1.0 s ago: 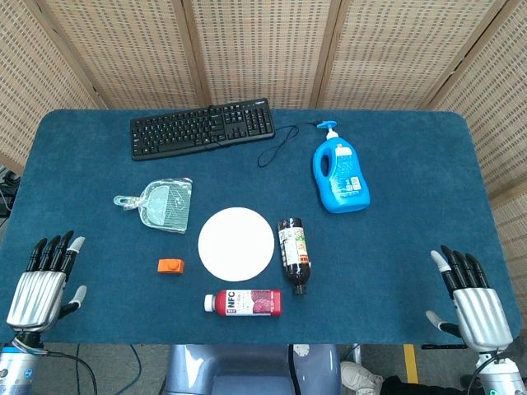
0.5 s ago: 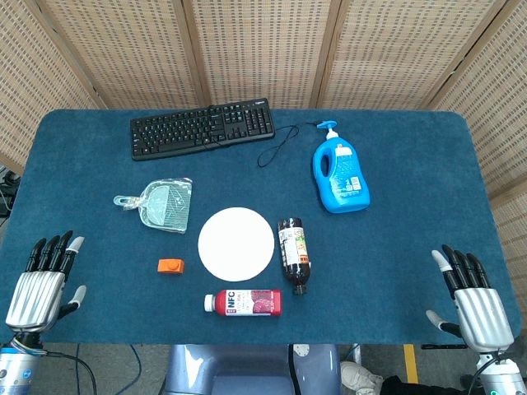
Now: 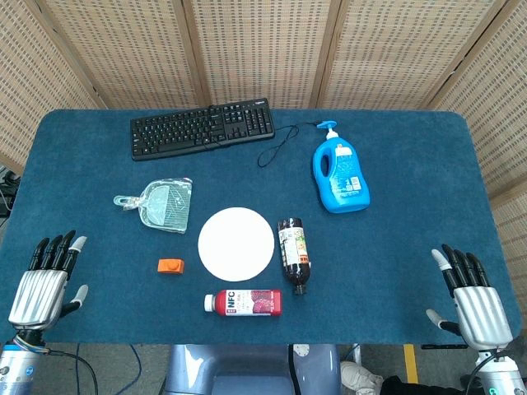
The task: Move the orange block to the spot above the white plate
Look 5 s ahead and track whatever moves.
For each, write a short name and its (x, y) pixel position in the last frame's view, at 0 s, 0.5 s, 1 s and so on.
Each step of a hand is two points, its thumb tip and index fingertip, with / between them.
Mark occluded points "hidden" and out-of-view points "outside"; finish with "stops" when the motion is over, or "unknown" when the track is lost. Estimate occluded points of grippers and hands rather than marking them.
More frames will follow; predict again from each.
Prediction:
orange block: (170, 266) (170, 266) (170, 266) (170, 266) (170, 266) (171, 268) (179, 259) (192, 242) (209, 226) (220, 205) (235, 200)
left hand: (86, 286)/(84, 238) (91, 290)/(89, 237) (121, 280)/(126, 238) (148, 276)/(156, 244) (159, 277)/(167, 249) (165, 277)/(171, 256) (173, 267)/(179, 249) (186, 250)/(192, 232) (204, 236)/(209, 217) (215, 215)/(220, 196) (230, 211)/(235, 191)
right hand: (428, 311)/(434, 251) (430, 310)/(436, 250) (430, 311)/(436, 250) (431, 310)/(439, 249) (433, 310)/(441, 249) (434, 309)/(443, 249) (433, 309)/(443, 249) (435, 309)/(444, 248) (442, 305)/(454, 243) (451, 298)/(468, 237) (458, 294)/(478, 235)

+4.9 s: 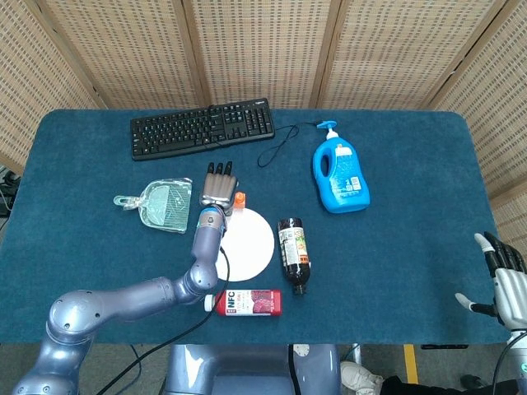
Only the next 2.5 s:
left hand: (230, 211)/(235, 191) (233, 210)/(238, 191) (236, 209)/(240, 190) (236, 207)/(243, 177) (241, 204)/(249, 159) (219, 216)/(226, 167)

